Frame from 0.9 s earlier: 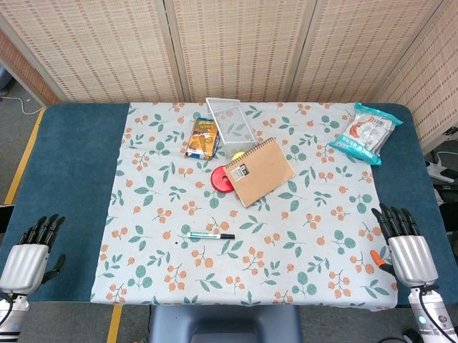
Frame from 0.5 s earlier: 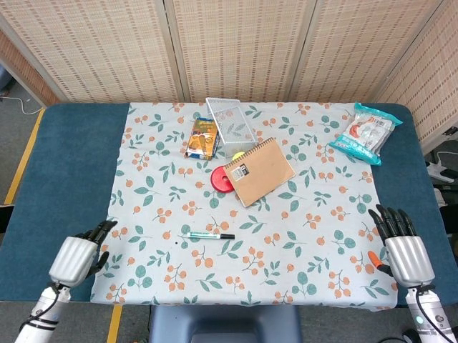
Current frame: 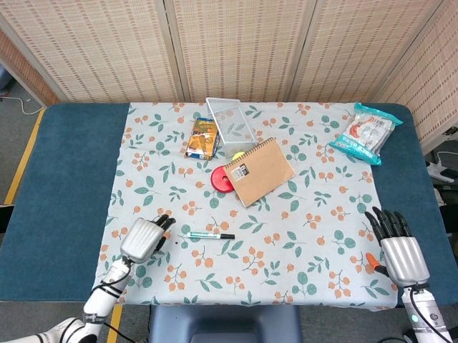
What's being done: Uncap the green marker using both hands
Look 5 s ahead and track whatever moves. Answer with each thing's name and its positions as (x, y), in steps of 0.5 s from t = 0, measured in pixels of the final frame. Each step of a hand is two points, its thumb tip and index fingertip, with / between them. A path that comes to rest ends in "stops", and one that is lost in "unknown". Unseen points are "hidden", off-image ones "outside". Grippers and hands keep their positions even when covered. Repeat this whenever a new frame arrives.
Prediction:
green and white marker body: (206, 235) (206, 235) (206, 235) (207, 235) (210, 236) (222, 239) (229, 241) stops
black marker cap: (228, 237) (228, 237) (228, 237) (228, 235) (233, 234) (245, 237) (251, 239) (252, 241) stops
left robot hand: (164, 239)/(174, 220) (185, 239)/(192, 225) (198, 239)/(204, 228) (200, 239)/(206, 228) (203, 241)/(208, 228) (213, 243)/(220, 230) (219, 245)/(226, 232) stops
right robot hand: (368, 254)/(366, 213) (368, 255)/(366, 213) (369, 255)/(367, 213) (368, 256)/(367, 214) (347, 254)/(345, 214) (286, 248)/(281, 226) (260, 247)/(258, 234) (256, 246)/(255, 236) stops

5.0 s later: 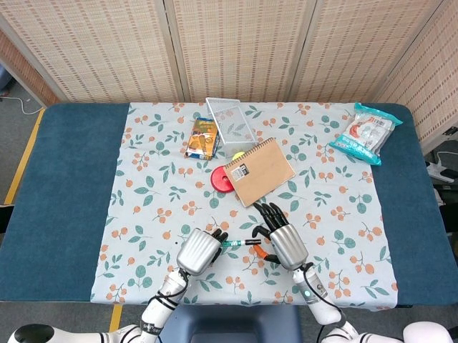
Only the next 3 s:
green and white marker body: (230, 244) (230, 244) (231, 243) (222, 237) (211, 238) (201, 239) (200, 235)
black marker cap: (253, 242) (253, 244) (254, 242) (264, 239) stops
left robot hand: (221, 248)/(227, 234) (221, 249)/(228, 235) (221, 247)/(228, 234) (212, 242)/(218, 229) (200, 243)/(206, 230) (191, 245)/(198, 227) (188, 242)/(199, 219)
right robot hand: (255, 246)/(253, 236) (253, 247)/(255, 240) (255, 246)/(256, 239) (264, 242)/(266, 235) (270, 244)/(269, 233) (278, 247)/(273, 224) (286, 245)/(279, 212)

